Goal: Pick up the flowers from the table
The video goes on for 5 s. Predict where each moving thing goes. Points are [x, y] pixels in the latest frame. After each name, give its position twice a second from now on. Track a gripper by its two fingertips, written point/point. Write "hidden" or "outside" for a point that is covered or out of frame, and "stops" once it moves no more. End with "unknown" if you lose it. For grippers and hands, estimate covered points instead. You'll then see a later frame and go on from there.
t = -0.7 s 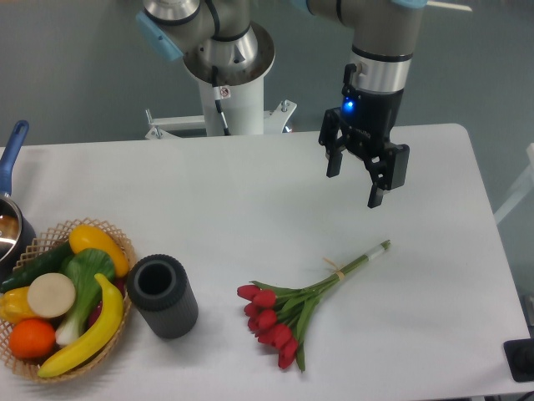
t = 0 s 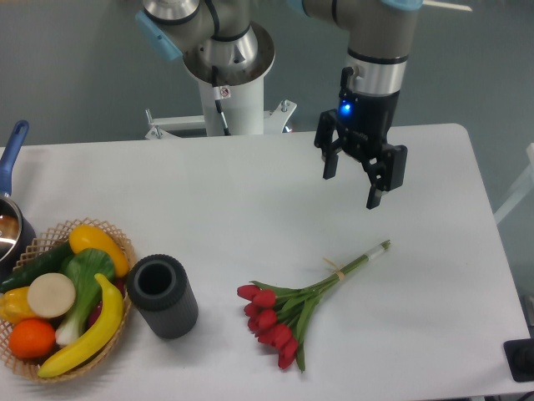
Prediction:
gripper: [373, 204]/[334, 177] [352, 227]/[303, 207] [329, 256]/[279, 236] [337, 277]/[293, 254] [339, 279]/[302, 248] [336, 292]/[304, 260] [335, 301]/[303, 269] [337, 309]/[304, 279] [332, 309]/[302, 281] [331, 308]/[302, 282] [326, 305]/[307, 288]

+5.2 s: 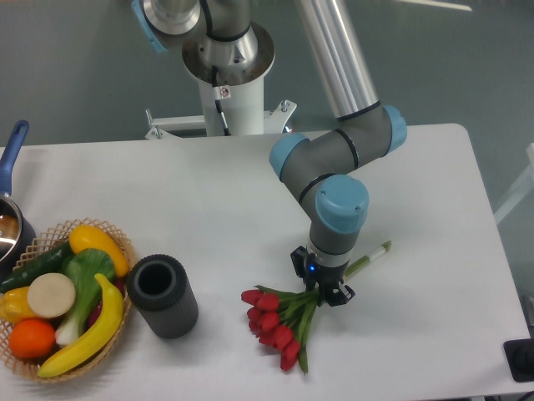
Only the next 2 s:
red tulip bouquet: [305, 303] [307, 304] [304, 305] [286, 298] [258, 286]
gripper: [324, 303]/[309, 289] [322, 300]/[312, 291] [327, 299]/[316, 290] [312, 302]/[300, 293] [274, 301]/[260, 290]

